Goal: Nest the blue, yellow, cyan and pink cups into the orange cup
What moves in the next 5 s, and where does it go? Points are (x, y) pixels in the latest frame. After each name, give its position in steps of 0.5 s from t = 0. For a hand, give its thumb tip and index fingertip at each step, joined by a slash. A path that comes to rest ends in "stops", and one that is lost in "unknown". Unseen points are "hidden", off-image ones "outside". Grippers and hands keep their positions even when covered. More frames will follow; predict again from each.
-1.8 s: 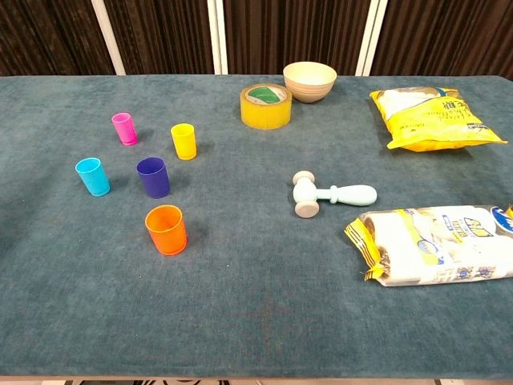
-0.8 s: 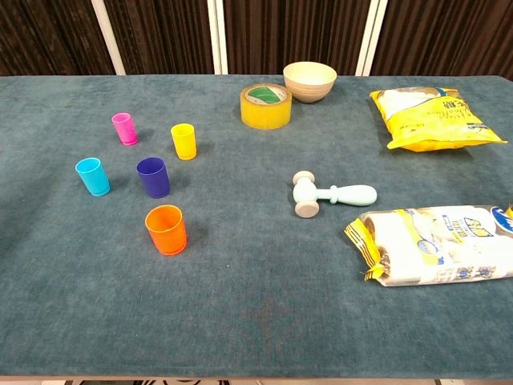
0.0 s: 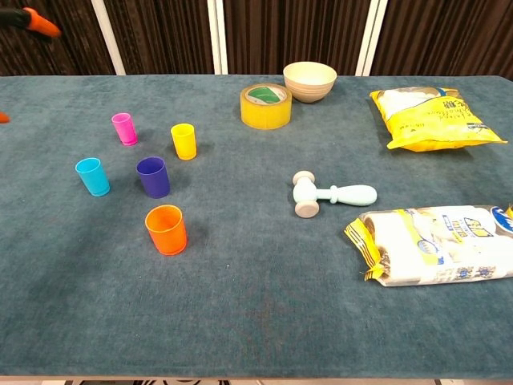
dark blue cup: (154, 177) (154, 177) (154, 177) (154, 177) (152, 177) (163, 165) (151, 152) (140, 167) (147, 192) (162, 217) (166, 227)
robot hand with orange fingertips: (8, 120)/(59, 34) (81, 162)/(132, 95) (117, 178)/(160, 127) (134, 182)/(166, 147) (139, 180)/(161, 156) (149, 167)/(168, 146) (132, 154)/(159, 131) (119, 169)/(150, 146) (127, 193)/(158, 169) (132, 204)/(176, 170) (119, 194)/(174, 139)

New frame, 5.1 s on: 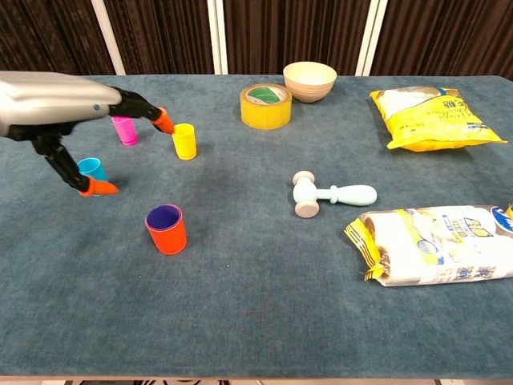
yellow cup: (184, 141) (184, 141) (184, 141) (184, 141) (184, 141) (184, 141) (185, 139) (188, 127) (177, 120) (148, 148) (143, 184)
robot hand with orange fingertips: (116, 190)/(172, 132) (63, 119)/(100, 59) (127, 116)/(157, 69) (163, 140)/(185, 105) (175, 144)/(191, 123) (178, 145)/(193, 126) (180, 144)/(194, 127) (185, 132)/(198, 117) (171, 126)/(189, 111) (138, 154)/(164, 140) (131, 191)/(159, 175)

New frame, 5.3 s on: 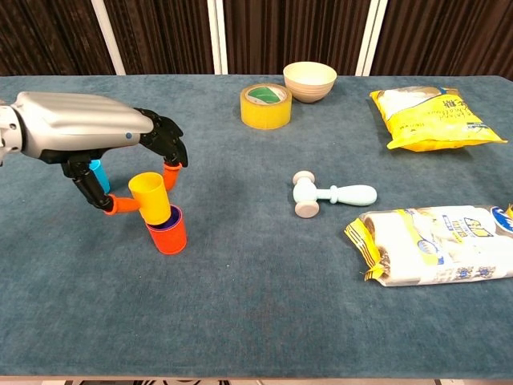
yellow cup: (151, 198) (161, 208) (165, 219) (166, 225) stops
cyan cup: (93, 176) (93, 176) (93, 176) (93, 176) (93, 176) (93, 176) (93, 177) (91, 177) (92, 174) (109, 158) (143, 172)
robot hand with orange fingertips: (139, 205)/(168, 189) (145, 210)/(179, 190) (129, 197)/(175, 166) (81, 176)/(126, 141) (60, 178)/(98, 146) (69, 180)/(99, 154) (80, 180)/(102, 162) (80, 180)/(99, 164) (81, 176)/(98, 160) (97, 159)/(117, 143) (127, 172)/(154, 155)

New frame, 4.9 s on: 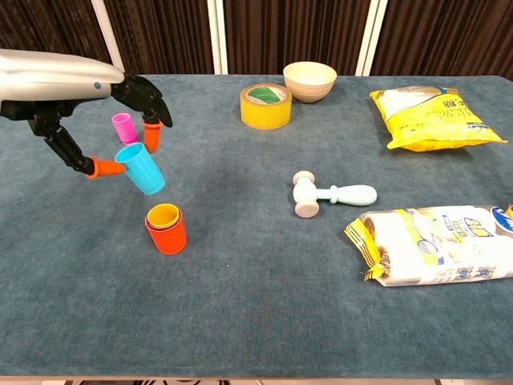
cyan cup: (140, 168) (155, 184) (157, 198) (158, 212) (166, 224) stops
robot hand with orange fingertips: (123, 168)/(151, 152) (139, 185)/(167, 169) (143, 199)/(169, 184) (135, 195)/(173, 167) (123, 158)/(171, 113) (109, 106)/(138, 66) (104, 111)/(126, 77) (111, 128)/(128, 102) (115, 138)/(130, 115) (119, 137)/(131, 123) (119, 135)/(129, 124)

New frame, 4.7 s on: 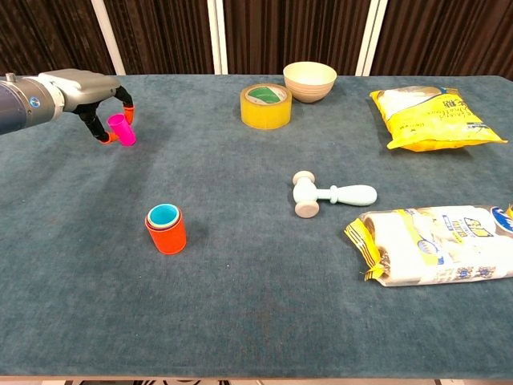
pink cup: (122, 130) (123, 131) (135, 123) (160, 122) (163, 142) (164, 166) (163, 188) (159, 197) (159, 209) (165, 221) (165, 221)
robot hand with orange fingertips: (117, 136)/(128, 124) (120, 135)/(130, 125) (133, 128)/(143, 117) (155, 126)/(171, 116) (156, 146)/(176, 137) (156, 170)/(180, 162) (155, 192)/(178, 184) (151, 201)/(174, 194) (144, 194)/(183, 170) (88, 151)/(145, 89) (11, 111)/(59, 30)

